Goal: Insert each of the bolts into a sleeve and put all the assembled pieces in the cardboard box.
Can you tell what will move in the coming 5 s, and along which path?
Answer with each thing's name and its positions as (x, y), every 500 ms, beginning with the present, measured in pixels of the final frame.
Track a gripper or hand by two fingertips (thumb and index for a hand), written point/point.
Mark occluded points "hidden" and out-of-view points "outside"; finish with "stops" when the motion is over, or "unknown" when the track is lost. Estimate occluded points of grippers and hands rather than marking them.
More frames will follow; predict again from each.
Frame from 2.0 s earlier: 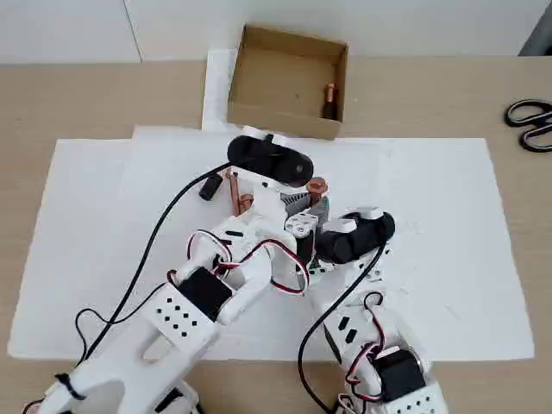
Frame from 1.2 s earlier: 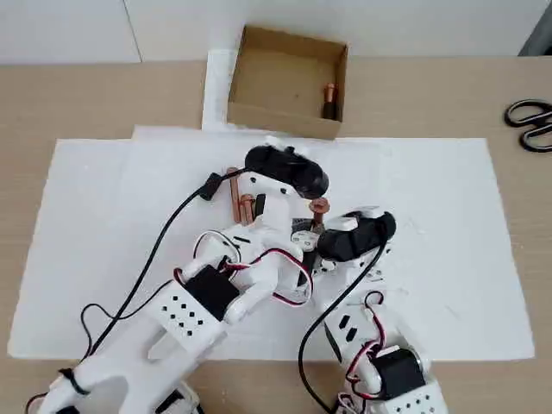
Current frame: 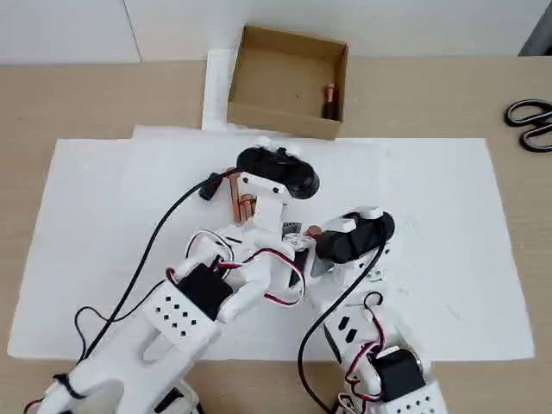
copper bolt: (313, 242) (312, 242) (317, 241) (317, 241) (317, 241) (321, 240) (327, 239) (332, 238) (334, 237) (349, 206) (345, 154)
black sleeve: hidden (311, 244) (315, 243) (315, 243) (315, 243) (319, 241) (325, 241) (331, 240) (334, 239) (349, 207) (345, 156)
left gripper: (301, 227)/(317, 244) (287, 229)/(316, 250) (284, 229)/(323, 253) (284, 229)/(323, 253) (284, 229)/(323, 253) (282, 229)/(327, 252) (281, 228)/(328, 251) (269, 219)/(320, 244) (216, 181)/(279, 208) (202, 183)/(264, 204) (183, 182)/(244, 196)
right gripper: (302, 246)/(323, 241) (302, 246)/(323, 241) (305, 244)/(326, 239) (305, 244)/(326, 239) (305, 244)/(326, 239) (310, 240)/(331, 235) (316, 238)/(337, 234) (320, 236)/(342, 233) (323, 235)/(344, 231) (337, 203)/(360, 200) (334, 155)/(356, 153)

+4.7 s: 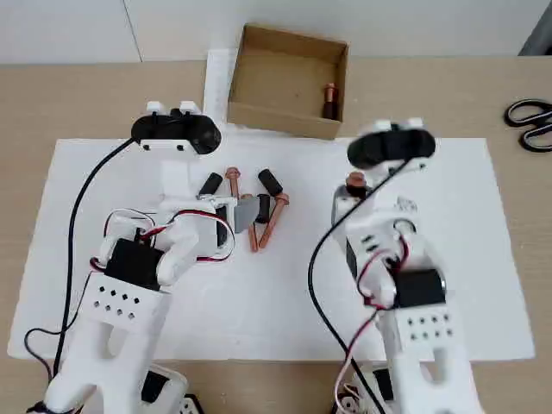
cardboard box: (288, 82) (288, 82) (288, 81) (287, 81) (286, 79) (296, 73) (304, 71) (305, 74) (306, 75) (304, 80) (300, 85)
copper bolt: (354, 193) (338, 128) hidden hidden (298, 85) (298, 77) (296, 69) (293, 65) (286, 68) (272, 78) (283, 94)
black sleeve: (354, 194) (338, 131) hidden hidden hidden hidden hidden hidden hidden (279, 72) hidden
copper bolt with black sleeve: (329, 103) (329, 103) hidden hidden hidden hidden hidden hidden hidden (341, 102) (341, 98)
left gripper: (197, 184)/(258, 203) (174, 181)/(234, 192) (166, 181)/(225, 190) (168, 184)/(226, 195) (168, 185)/(226, 197) stops
right gripper: (342, 190)/(366, 188) (328, 131)/(349, 129) (314, 100)/(334, 98) (301, 86)/(320, 84) (292, 83)/(311, 81) (289, 77)/(308, 75) (287, 70)/(306, 67) (283, 66)/(302, 63) (275, 69)/(294, 65) (258, 78)/(280, 73) (238, 94)/(268, 86)

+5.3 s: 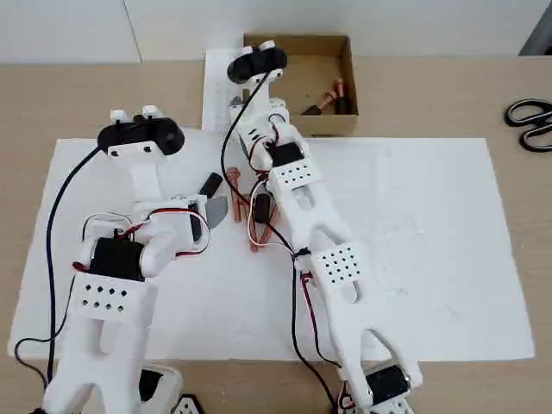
cardboard box: (300, 85) (299, 85) (298, 85) (281, 85) (265, 85) (274, 78) (281, 78) stops
white perforated tray: (245, 91) (245, 91) (245, 91) (238, 91) (228, 90) stops
copper bolt: (321, 103) (320, 103) (318, 103) (304, 103) (289, 103) (295, 104) (302, 105) hidden hidden hidden hidden
black sleeve: (312, 111) (311, 111) (310, 110) (297, 110) (282, 110) (290, 110) (297, 110) hidden hidden hidden hidden
copper bolt with black sleeve: (341, 98) (341, 98) (340, 97) (323, 94) (308, 93) (312, 98) (319, 102) hidden hidden hidden (321, 103)
left gripper: (168, 187)/(226, 201) (168, 187)/(226, 201) (168, 187)/(226, 201) (168, 187)/(226, 201) (168, 187)/(226, 201) (168, 187)/(226, 201) (168, 187)/(226, 201) (168, 187)/(226, 201) (163, 187)/(220, 198) (133, 186)/(190, 185) (153, 200)/(209, 200)
right gripper: (235, 101)/(269, 91) (235, 102)/(269, 91) (234, 103)/(266, 92) (221, 107)/(248, 97) (208, 111)/(235, 101) (208, 101)/(235, 91) (213, 75)/(241, 67) (254, 70)/(283, 64) (291, 93)/(321, 89) (291, 127)/(320, 121) (280, 161)/(306, 153)

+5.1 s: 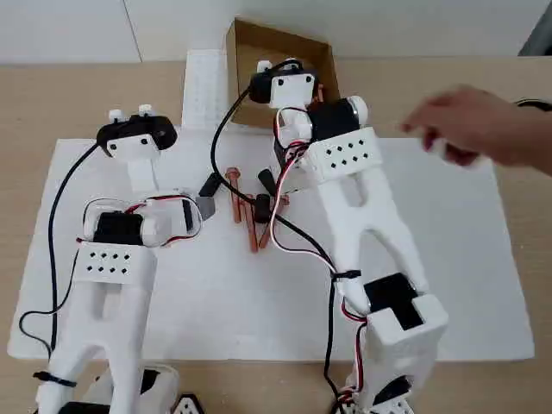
cardboard box: (284, 77) (268, 68) (260, 71) (267, 83) (274, 86) stops
copper bolt: hidden hidden hidden (242, 88) (254, 94) (268, 99) (272, 101) stops
black sleeve: hidden hidden hidden (240, 90) (253, 96) (266, 100) (268, 104) stops
copper bolt with black sleeve: (321, 103) hidden hidden hidden hidden (290, 101) (304, 103) stops
black sleeve: (262, 208) (262, 208) (262, 208) (262, 208) (262, 208) (262, 208) hidden (263, 208) (269, 209) (275, 209) (277, 209)
copper bolt: (273, 221) (273, 221) (273, 221) (273, 221) (273, 221) (273, 221) (273, 221) (274, 221) (279, 224) (285, 225) (286, 225)
left gripper: (157, 203)/(213, 204) (157, 203)/(213, 204) (157, 203)/(213, 204) (158, 204)/(214, 205) (147, 206)/(203, 206) (131, 211)/(188, 209) (133, 217)/(189, 216) stops
right gripper: (278, 168)/(304, 160) (277, 171)/(303, 162) (276, 172)/(302, 164) (275, 174)/(301, 166) (261, 182)/(287, 173) (235, 193)/(262, 184) (214, 194)/(240, 184) (234, 193)/(261, 185) (254, 203)/(280, 196) (265, 207)/(287, 201) (268, 207)/(288, 202)
hand on the right: (426, 148)/(403, 128) (328, 90)/(330, 73) (309, 79)/(321, 62) (312, 94)/(326, 72) outside outside outside outside outside outside outside

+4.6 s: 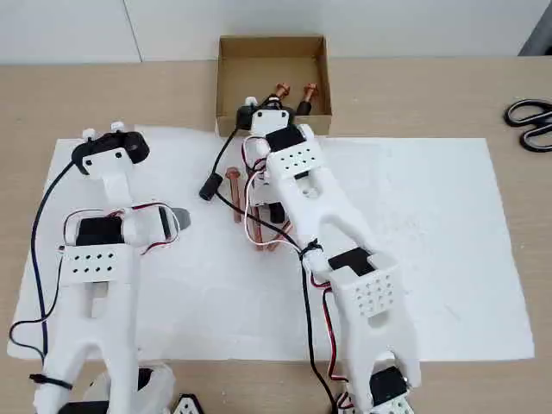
black sleeve: (276, 209) (277, 209) (279, 209) (292, 195) (314, 171) (402, 167) (428, 174) stops
left gripper: (133, 217)/(189, 216) (133, 217)/(189, 216) (133, 217)/(189, 216) (147, 215)/(203, 217) (171, 210)/(227, 218) (224, 198)/(276, 211) (267, 205)/(313, 227) (268, 211)/(311, 231) (268, 205)/(312, 224) (269, 206)/(311, 224) (278, 211)/(307, 225)
right gripper: (267, 207)/(288, 202) (268, 207)/(288, 202) (269, 207)/(287, 203) (282, 192)/(301, 188) (302, 166)/(323, 163) (392, 159)/(414, 161) (417, 165)/(440, 169) stops

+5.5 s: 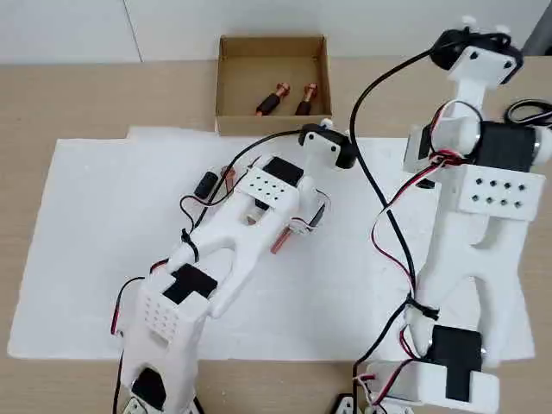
black sleeve: (428, 173) (423, 176) (405, 174) (384, 178) (357, 191) (331, 204) (325, 207) (325, 208) (318, 211) (304, 219) (304, 219)
copper bolt: (290, 229) (309, 217) (268, 187) (245, 168) (248, 167) (250, 166) (240, 166) (227, 166) (233, 165) (267, 162) (293, 171)
left gripper: (291, 215)/(302, 222) (311, 203)/(323, 210) (269, 170)/(281, 175) (244, 151)/(256, 154) (245, 150)/(257, 152) (246, 149)/(259, 150) (236, 148)/(249, 149) (223, 147)/(237, 149) (229, 147)/(243, 149) (262, 148)/(276, 149) (288, 160)/(303, 161)
right gripper: (417, 164)/(440, 168) (413, 166)/(436, 171) (392, 168)/(418, 170) (369, 174)/(397, 174) (344, 187)/(370, 185) (319, 200)/(343, 197) (313, 203)/(337, 200) (313, 204)/(336, 201) (306, 208)/(329, 204) (292, 216)/(314, 211) (292, 216)/(314, 211)

